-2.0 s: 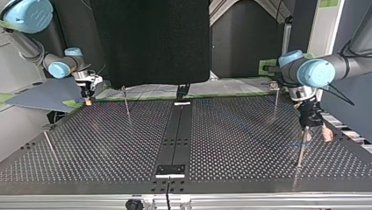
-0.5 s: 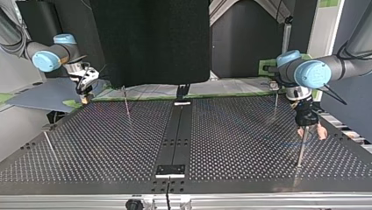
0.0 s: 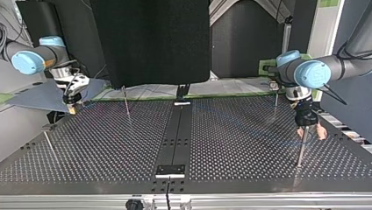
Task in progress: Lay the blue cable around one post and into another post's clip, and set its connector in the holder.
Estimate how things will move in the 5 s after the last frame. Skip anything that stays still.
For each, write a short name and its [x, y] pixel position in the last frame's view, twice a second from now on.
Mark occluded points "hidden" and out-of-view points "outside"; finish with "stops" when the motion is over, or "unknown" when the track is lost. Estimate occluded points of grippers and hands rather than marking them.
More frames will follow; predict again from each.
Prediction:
blue cable with connector: [201, 110] [193, 108] [190, 108] [188, 107] stops
robot's left gripper: [310, 131] [310, 131] [309, 132] [308, 132] [308, 132] [307, 132] [305, 132] [304, 132] stops
robot's right gripper: [76, 108] [59, 117] [54, 118] [48, 118] [46, 117] [43, 120] [48, 120] [47, 123] stops

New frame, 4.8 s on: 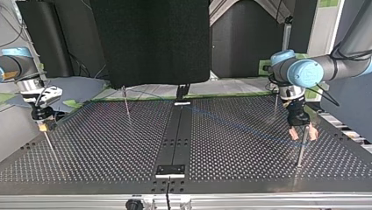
robot's left gripper: [302, 132] [302, 132] [301, 131] [298, 130] [302, 128] [299, 119] [298, 104] [305, 108] [304, 120] [313, 128] [317, 132]

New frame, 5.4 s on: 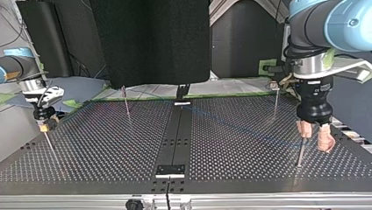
robot's left gripper: [314, 131] [312, 130] [303, 130] [288, 123] [292, 123] [311, 128] [311, 125] [310, 124] [309, 124] [289, 116] [257, 102]

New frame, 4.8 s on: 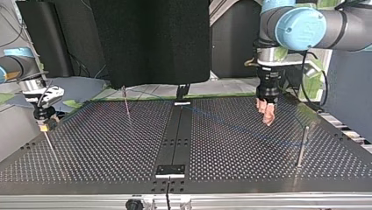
robot's left gripper: [266, 108] [241, 92] [216, 70] [205, 48] [202, 29] [203, 32] [206, 50] [208, 57] [207, 61] stops

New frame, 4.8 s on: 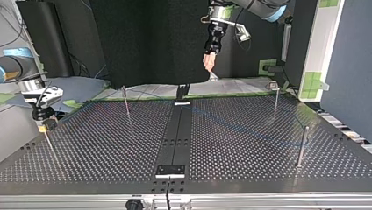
robot's left gripper: [209, 61] [209, 61] [210, 61] [211, 61] [212, 61] [212, 61] [212, 61] [213, 62] [214, 62] [214, 63] [217, 64]
robot's right gripper: [48, 125] [46, 125] [43, 125] [40, 125] [38, 125] [34, 124] [32, 123] [26, 119] [13, 115] [20, 118] [58, 105]

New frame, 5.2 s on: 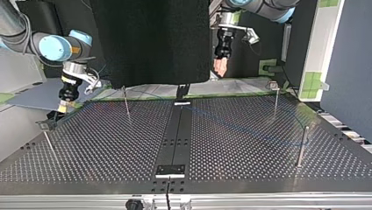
robot's left gripper: [220, 66] [223, 66] [225, 67] [227, 68] [228, 68] [227, 68] [227, 69] [224, 69] [224, 69] [228, 69] [233, 67]
robot's right gripper: [67, 106] [89, 108] [110, 105] [130, 96] [143, 81] [153, 67] [153, 61] [145, 70] [148, 78] [158, 80] [171, 79]

